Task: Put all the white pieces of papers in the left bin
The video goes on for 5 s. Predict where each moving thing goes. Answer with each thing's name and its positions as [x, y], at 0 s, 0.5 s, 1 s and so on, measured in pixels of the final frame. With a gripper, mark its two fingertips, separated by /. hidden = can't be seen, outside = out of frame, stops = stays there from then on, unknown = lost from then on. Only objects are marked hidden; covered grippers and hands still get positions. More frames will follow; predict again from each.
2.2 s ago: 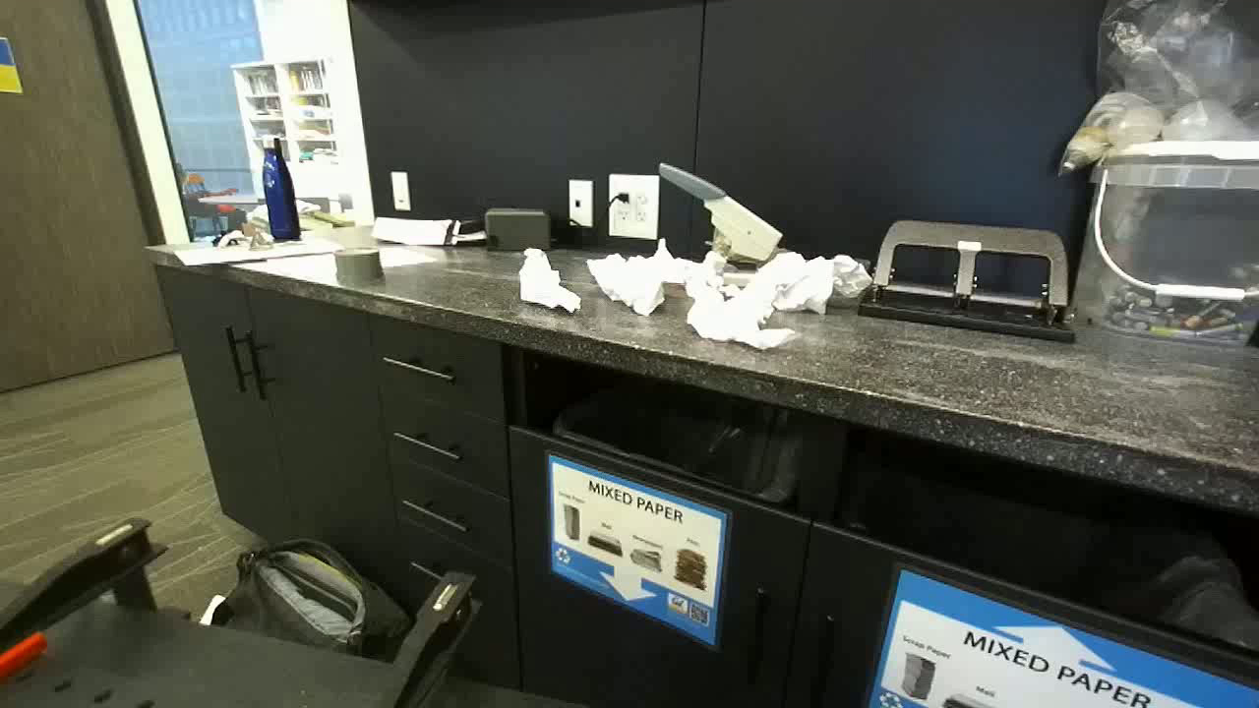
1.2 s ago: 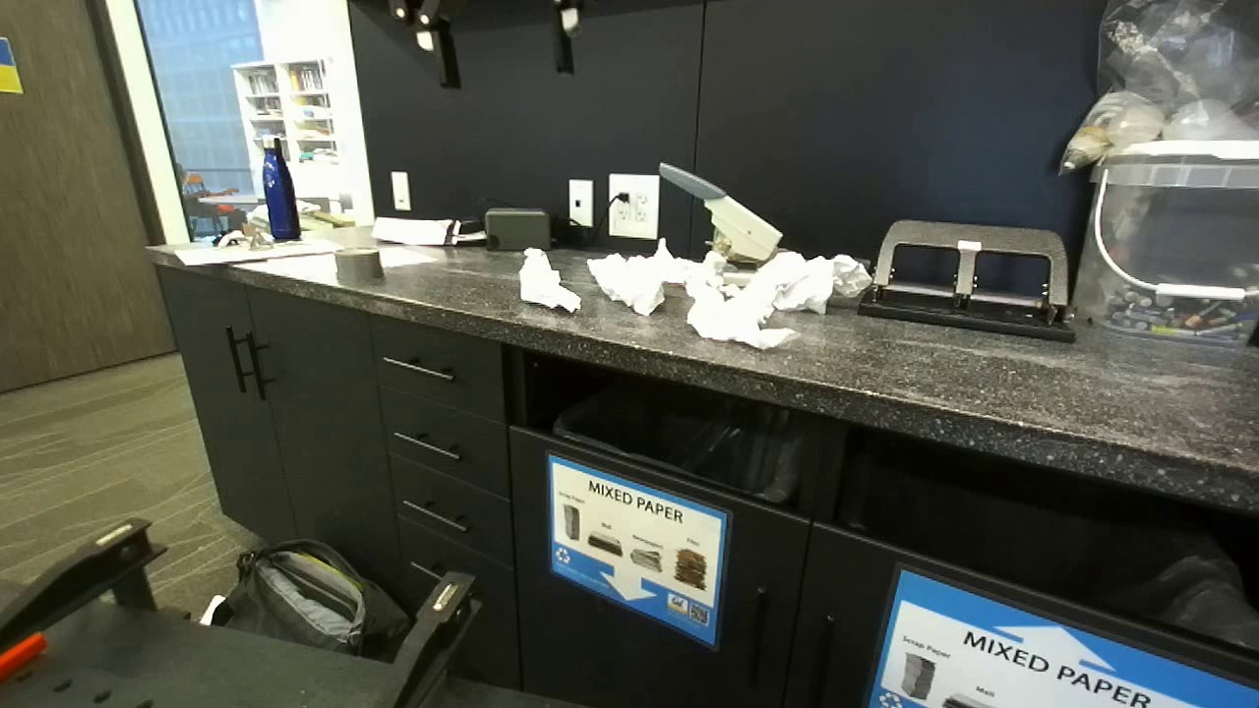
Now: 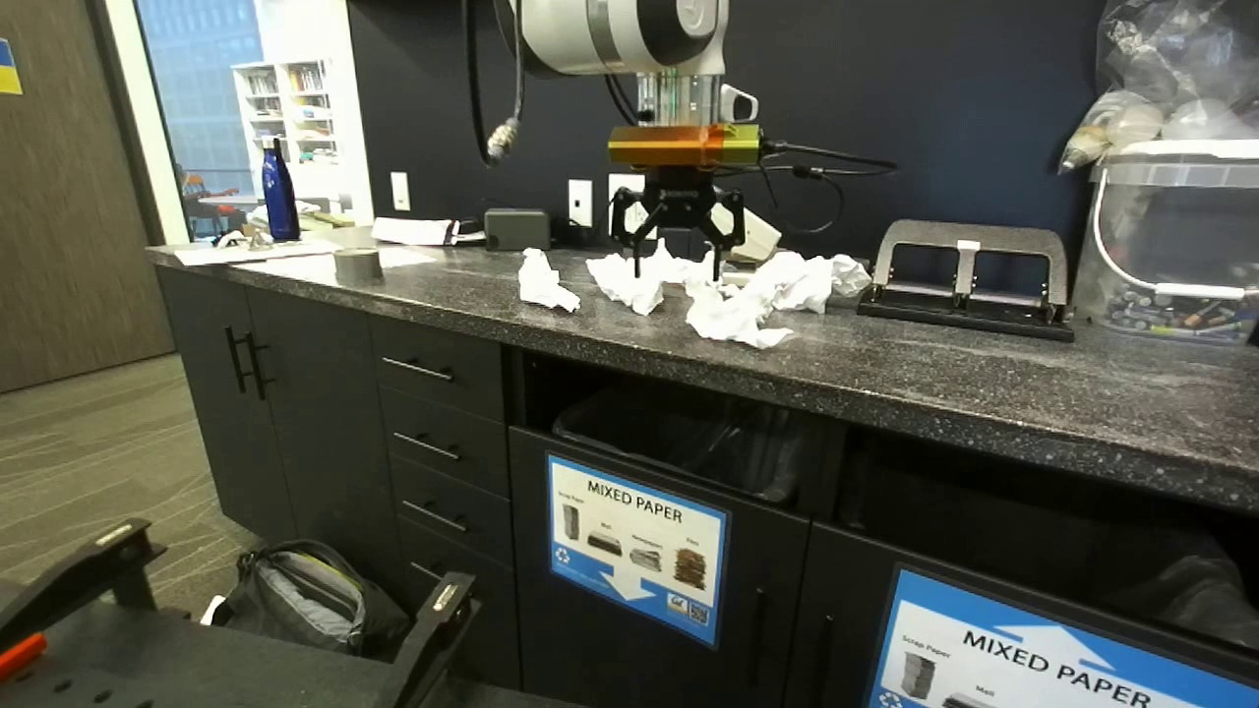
crumpled white paper: [738, 315] [738, 315] [742, 308] [745, 301] [737, 308] [680, 322] [584, 364] [500, 447] [472, 506] [517, 514] hidden
gripper: [713, 277]/[642, 276] [755, 278]/[688, 281] [777, 284]/[712, 288] [786, 311]/[732, 313] [764, 323]/[746, 323] [704, 337]/[694, 335] [608, 380]/[601, 377] [522, 455]/[514, 453] [495, 499]/[487, 498] [553, 478]/[546, 478] [601, 421]/[594, 421]

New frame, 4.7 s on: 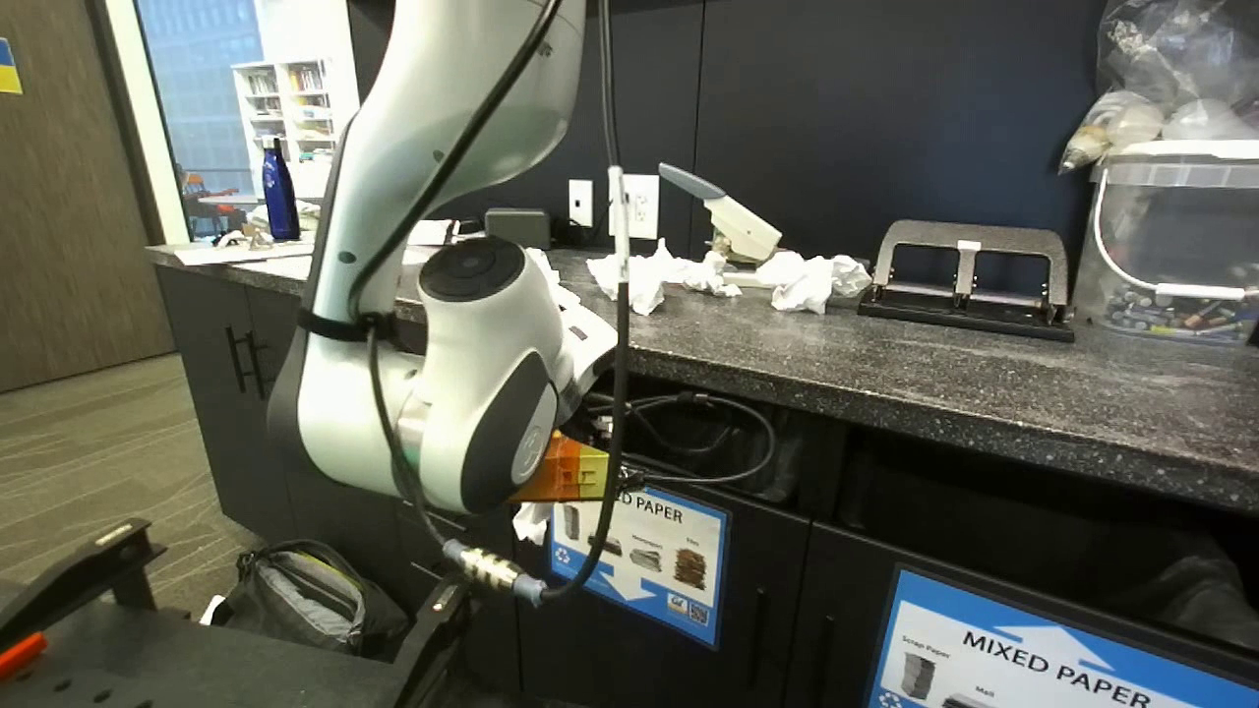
gripper: [572, 459]/[565, 459] [613, 414]/[606, 414] [639, 424]/[633, 423] [655, 415]/[647, 413] [667, 420]/[629, 411] [677, 404]/[624, 393] [676, 417]/[623, 407] [634, 449]/[576, 435] [629, 400]/[566, 389] [645, 302]/[582, 293] [724, 225]/[669, 220]

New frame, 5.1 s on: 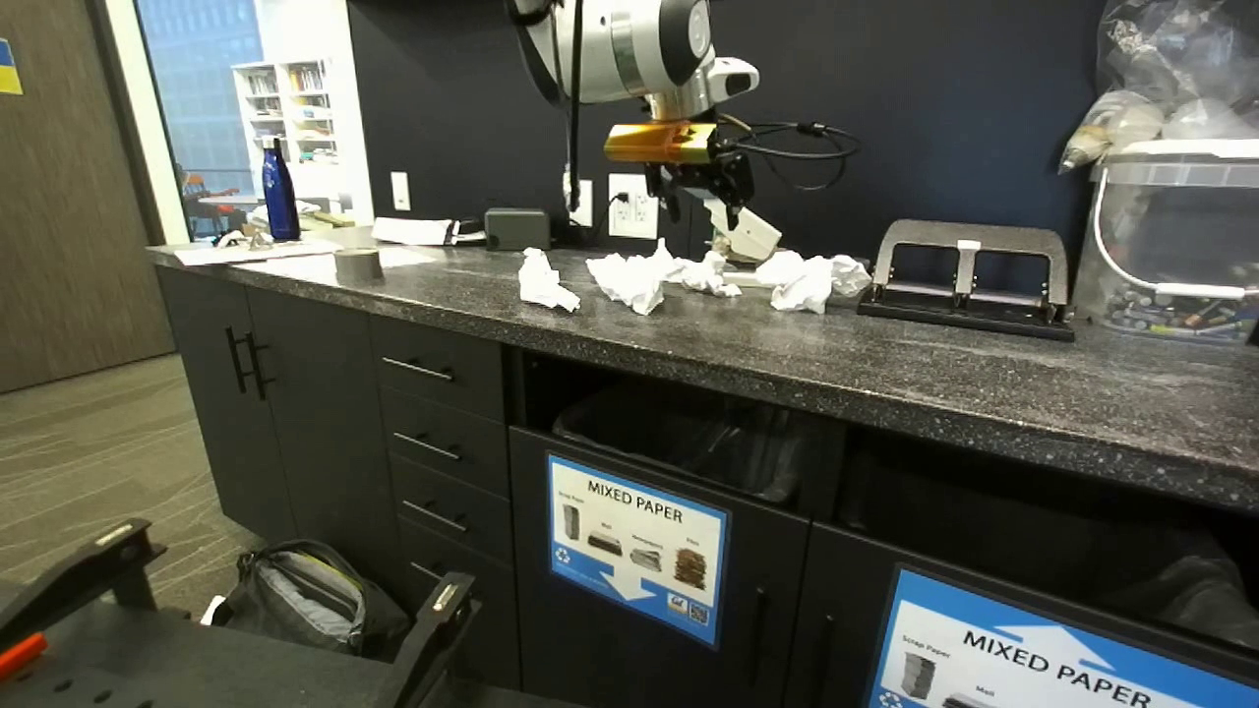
large crumpled white paper: [809, 281] [809, 281] [809, 281] [809, 281] [809, 281] [807, 281] [801, 280] [793, 279] [771, 282] [763, 283] [773, 280]
gripper: [732, 226]/[678, 222] [772, 246]/[724, 243] [798, 254]/[751, 249] [809, 273]/[762, 268] [805, 293]/[765, 287] [798, 305]/[784, 303] [789, 308]/[783, 307] [775, 314]/[769, 314] [749, 321]/[742, 320] [736, 324]/[729, 322] [763, 312]/[756, 312]

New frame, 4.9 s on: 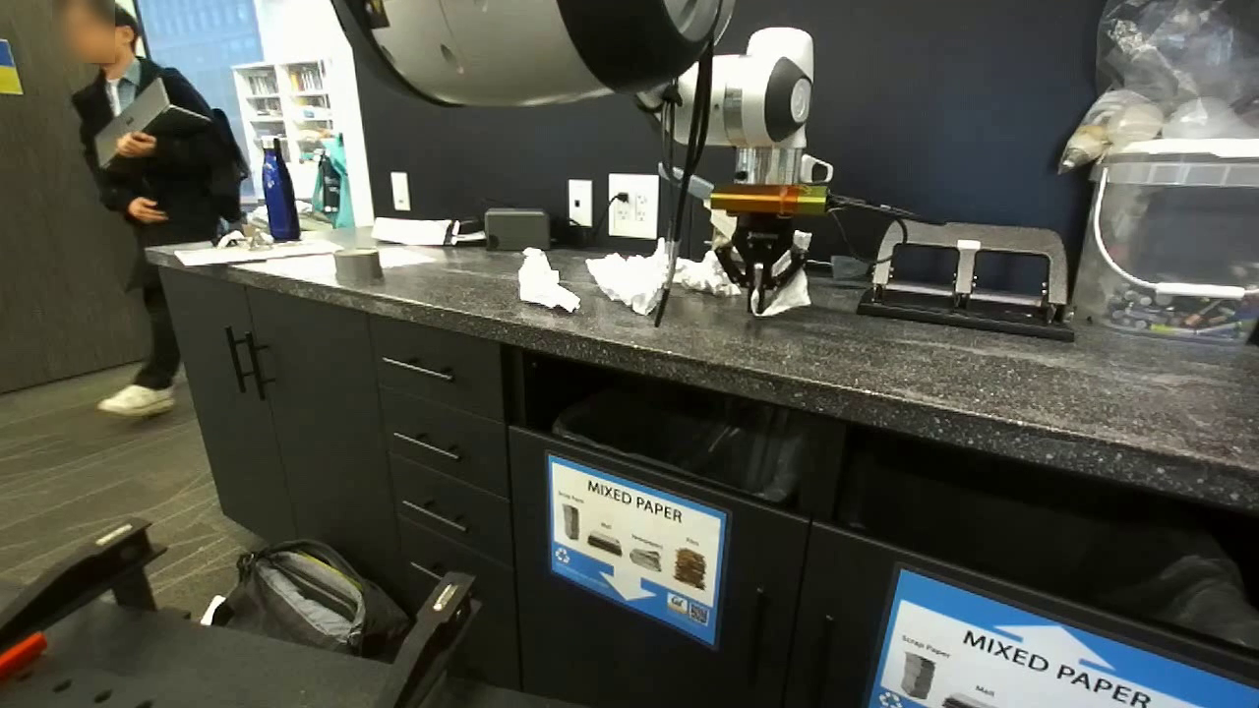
large crumpled white paper: [779, 277] [756, 287] [714, 296] [676, 294] [653, 275] [637, 261] [615, 276] [520, 320] [409, 416] [435, 460] [506, 465]
gripper: [762, 312]/[755, 311] [737, 326]/[730, 324] [698, 323]/[690, 319] [666, 292]/[658, 286] [649, 264]/[641, 257] [647, 235]/[639, 229] [645, 266]/[636, 260] [543, 293]/[532, 283] [372, 441]/[359, 434] [391, 502]/[381, 500] [473, 491]/[464, 490]

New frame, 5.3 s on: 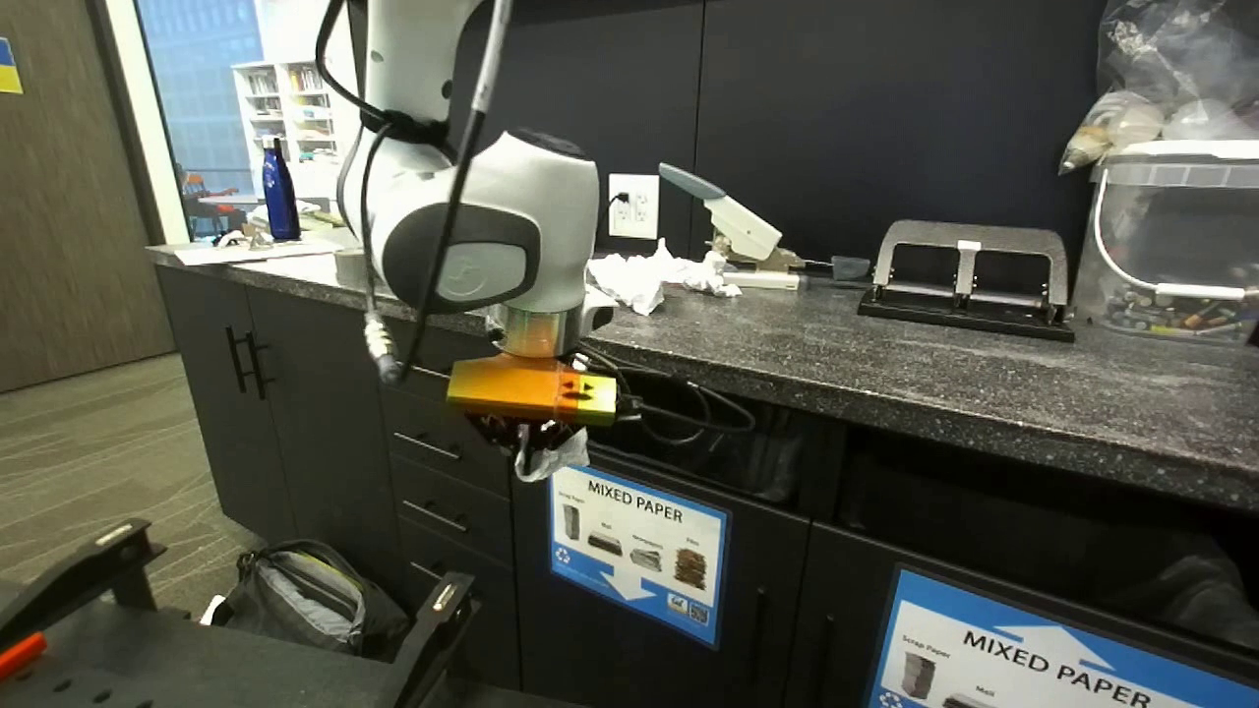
gripper: [524, 466]/[516, 465] [597, 444]/[589, 444] [616, 442]/[609, 442] [644, 408]/[637, 408] [661, 416]/[641, 417] [661, 437]/[611, 441] [653, 434]/[597, 439] [623, 449]/[562, 449] [571, 447]/[501, 446] [583, 327]/[514, 330] [576, 265]/[512, 269]

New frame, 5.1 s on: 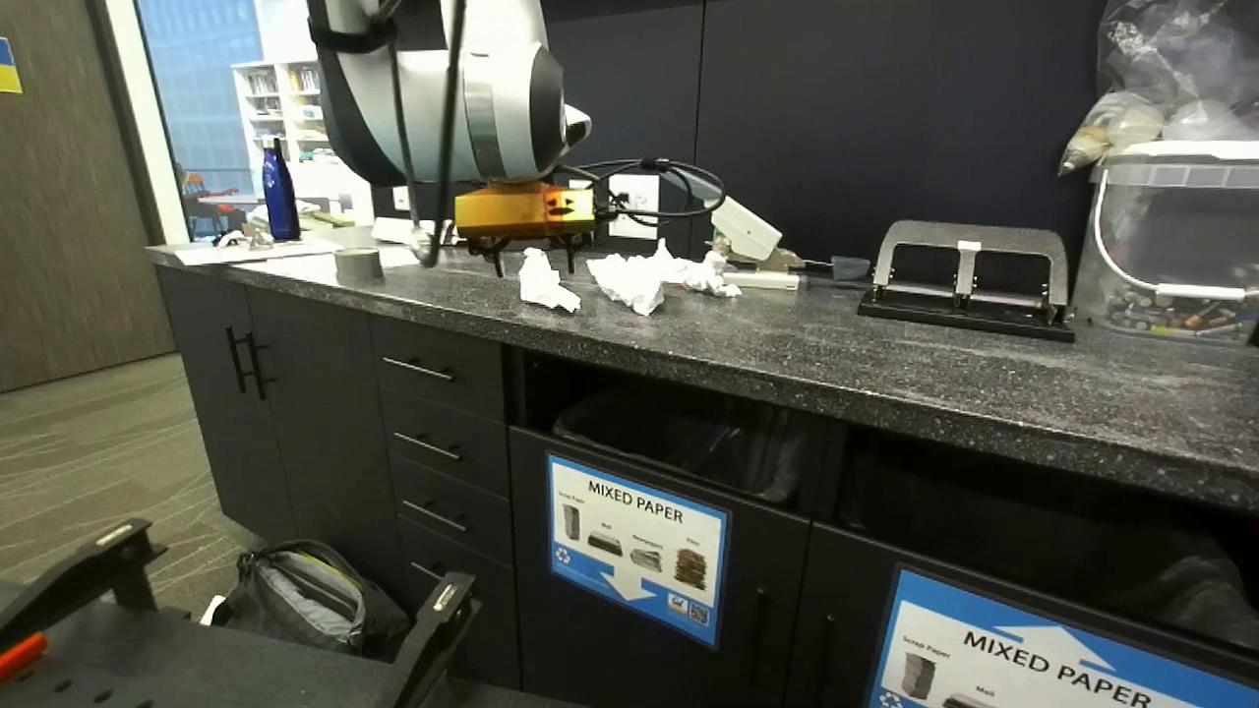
small crumpled white paper: [547, 283] [547, 283] [547, 283] [545, 283] [543, 283] [549, 298] [561, 321] [572, 343] [557, 333] [498, 369] [484, 431]
crumpled white paper: [629, 281] [629, 281] [629, 281] [629, 278] [631, 277] [638, 280] [659, 288] [683, 297] stops
gripper: [567, 267]/[503, 271] [567, 269]/[510, 279] [567, 293]/[515, 305] [559, 298]/[523, 308] [546, 305]/[537, 307] [545, 334]/[539, 334] [557, 359]/[551, 359] [571, 378]/[564, 378] [546, 370]/[538, 371] [482, 417]/[473, 417] [458, 527]/[448, 527]

